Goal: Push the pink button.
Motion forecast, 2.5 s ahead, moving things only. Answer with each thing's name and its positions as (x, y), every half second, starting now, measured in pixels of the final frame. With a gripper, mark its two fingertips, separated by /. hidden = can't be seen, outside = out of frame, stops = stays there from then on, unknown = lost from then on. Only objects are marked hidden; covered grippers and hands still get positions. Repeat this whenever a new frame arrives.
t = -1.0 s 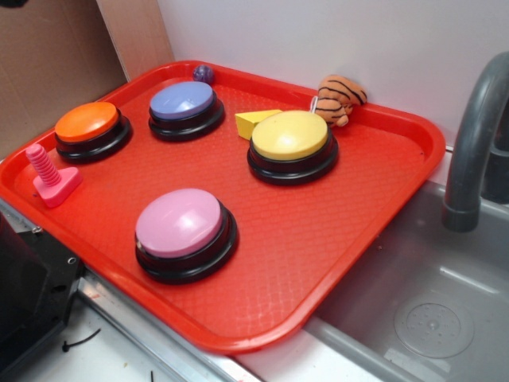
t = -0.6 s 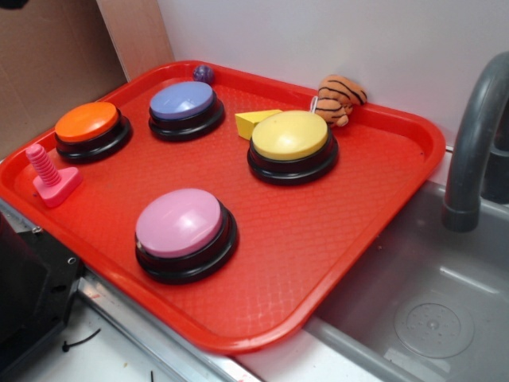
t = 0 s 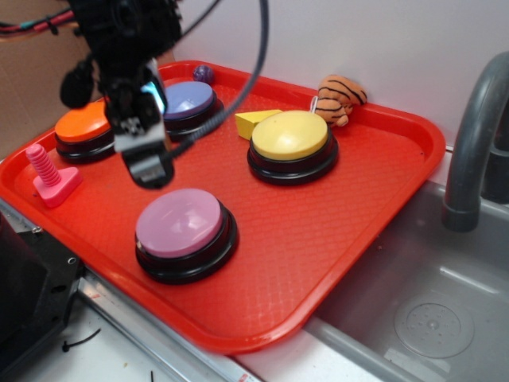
robot's right gripper: (161, 119)/(169, 166) (187, 184)/(187, 235) (200, 199)/(201, 249) (172, 176)/(167, 222) (164, 138)/(161, 181) (159, 114)/(157, 156)

